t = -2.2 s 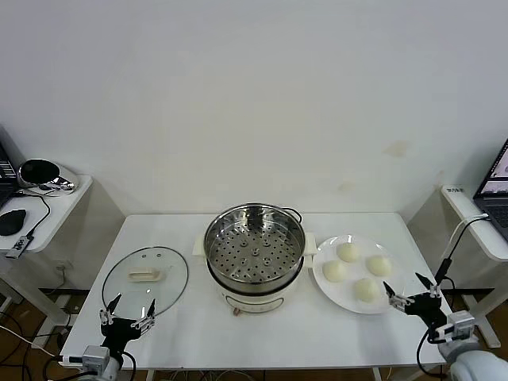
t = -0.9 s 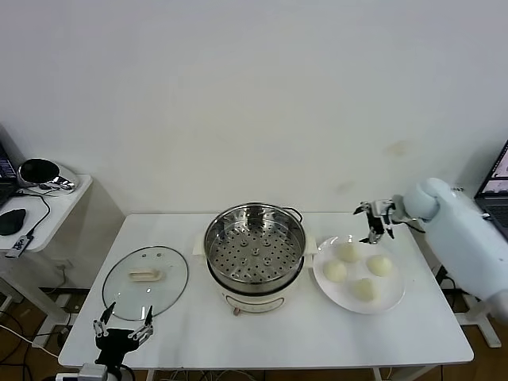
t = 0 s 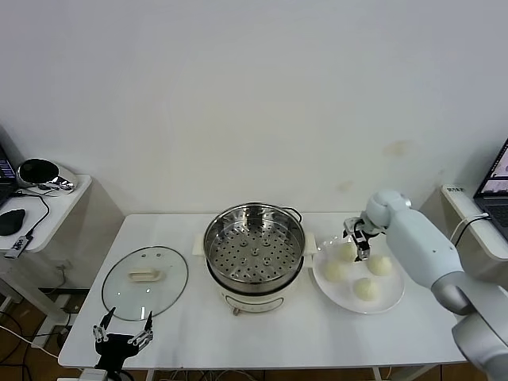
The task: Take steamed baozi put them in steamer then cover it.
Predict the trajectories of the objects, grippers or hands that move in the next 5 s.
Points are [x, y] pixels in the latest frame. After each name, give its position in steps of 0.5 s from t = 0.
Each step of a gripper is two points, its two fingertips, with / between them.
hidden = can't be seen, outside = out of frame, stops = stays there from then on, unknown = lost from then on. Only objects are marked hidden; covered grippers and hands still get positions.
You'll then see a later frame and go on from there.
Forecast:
white baozi: [348, 252] [348, 252] [348, 250] [345, 233] [321, 194] [274, 196] [255, 214] [255, 224] [255, 229] [255, 233] [256, 233]
robot's right gripper: [346, 238]/[355, 261] [346, 238]/[354, 261] [350, 243]/[354, 257] [348, 212]/[351, 223] [299, 180]/[306, 191] [255, 198]/[267, 205] [249, 216]/[262, 220] [250, 223]/[266, 227] [250, 229]/[265, 233] [243, 223]/[270, 230] [253, 194]/[280, 208]

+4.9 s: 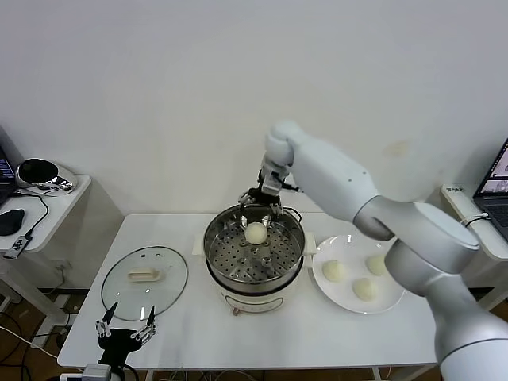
white baozi: [334, 271] [334, 271] [334, 271] [334, 271] [334, 271] [334, 271] [334, 270] [334, 270] [333, 270] [337, 246] [313, 215]
robot's left gripper: [118, 300]/[155, 304] [125, 297]/[160, 302] [129, 298]/[165, 304] [130, 302]/[165, 307] [130, 306]/[165, 311] [132, 308]/[167, 312] [132, 307]/[166, 312] [130, 308]/[164, 312] [132, 307]/[166, 311] [128, 301]/[163, 306] [122, 298]/[157, 302]
robot's right gripper: [247, 203]/[275, 214] [300, 175]/[318, 199] [347, 196]/[354, 224] [350, 227]/[354, 253] [342, 247]/[347, 273] [339, 255]/[343, 280] [336, 257]/[340, 282] [335, 259]/[339, 282] [336, 260]/[339, 275] [335, 229]/[338, 244] [299, 207]/[303, 223]

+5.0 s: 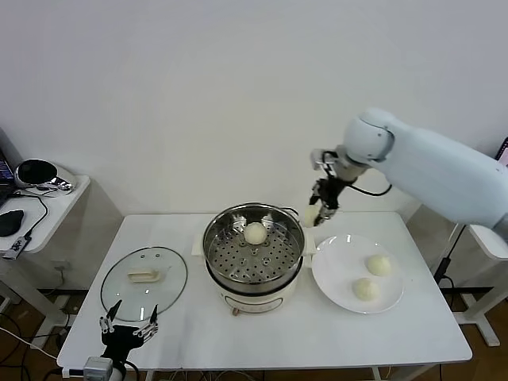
white baozi: [313, 215] [260, 225] [246, 236] [232, 247] [227, 252] stops
robot's left gripper: [122, 298]/[157, 302] [119, 295]/[155, 299] [119, 295]/[155, 298] [120, 296]/[156, 298] [122, 296]/[158, 299] [122, 295]/[158, 298] [128, 296]/[163, 300] [133, 300]/[168, 304] [134, 303]/[169, 307] [134, 306]/[169, 310] [134, 309]/[168, 313]
robot's right gripper: [299, 207]/[303, 223] [255, 221]/[258, 237] [232, 237]/[235, 253] [228, 242]/[231, 258] [230, 242]/[234, 262] [237, 230]/[243, 257] [298, 210]/[306, 239] [352, 236]/[359, 265] [362, 260]/[369, 287] [363, 269]/[370, 296] [365, 273]/[372, 300]

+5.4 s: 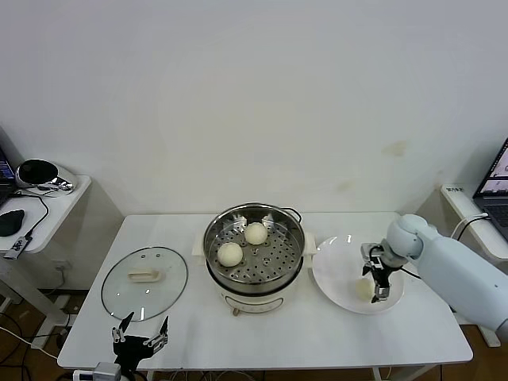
white baozi: [366, 289] [366, 289] [368, 286] [341, 246] [314, 206] [264, 218] [256, 244] [254, 259] [253, 268] stops
robot's left gripper: [135, 311]/[169, 315] [136, 310]/[170, 315] [137, 307]/[170, 311] [132, 299]/[166, 301] [122, 294]/[157, 296] [119, 291]/[156, 292] [118, 291]/[155, 292] [119, 292]/[155, 293] [120, 293]/[156, 294] [121, 294]/[157, 295] [126, 294]/[161, 296]
robot's right gripper: [365, 275]/[373, 302] [367, 278]/[373, 299] [370, 275]/[374, 291] [351, 232]/[356, 248] [298, 195]/[309, 210] [251, 216]/[269, 225] [250, 244]/[269, 247] [246, 258]/[265, 260] [245, 267]/[265, 268] [238, 256]/[270, 262] [278, 210]/[301, 232]

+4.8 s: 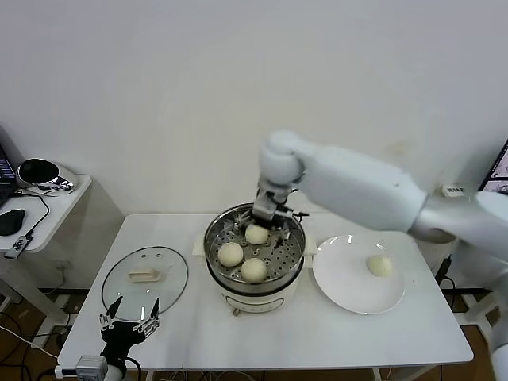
white baozi: [379, 265] [379, 265] [379, 265] [379, 265] [379, 265] [379, 265] [379, 265] [379, 264] [377, 259] [346, 229] [313, 226]
robot's left gripper: [124, 294]/[160, 296] [125, 292]/[161, 294] [127, 288]/[162, 290] [133, 287]/[169, 288] [134, 291]/[169, 292] [135, 296]/[169, 297] [136, 299]/[169, 300] [136, 300]/[170, 300] [135, 298]/[169, 299] [126, 296]/[161, 297] [120, 292]/[155, 293]
robot's right gripper: [252, 229]/[281, 245] [319, 196]/[334, 223] [359, 208]/[364, 234] [378, 229]/[380, 255] [376, 239]/[380, 265] [378, 246]/[383, 271] [380, 252]/[385, 276] [381, 256]/[384, 272] [378, 248]/[381, 263] [343, 219]/[346, 233] [305, 207]/[309, 221]

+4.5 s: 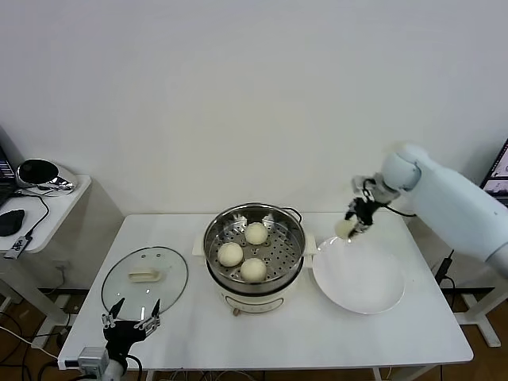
white baozi: [346, 229] [313, 226] [285, 225] [283, 233] [280, 242] [279, 247] stops
robot's left gripper: [126, 296]/[161, 297] [120, 292]/[155, 293] [118, 289]/[153, 290] [118, 289]/[154, 289] [119, 290]/[154, 290] [120, 289]/[155, 290] [122, 288]/[158, 289] [127, 287]/[163, 287] [128, 282]/[163, 282] [124, 280]/[160, 284] [111, 263]/[141, 278]
robot's right gripper: [343, 219]/[346, 233] [305, 207]/[309, 221] [282, 218]/[287, 233] [277, 234]/[282, 248] [279, 239]/[283, 254] [278, 232]/[284, 254] [285, 208]/[291, 235] [313, 165]/[306, 195] [360, 163]/[336, 185] [394, 224]/[364, 229] [417, 269]/[386, 266]

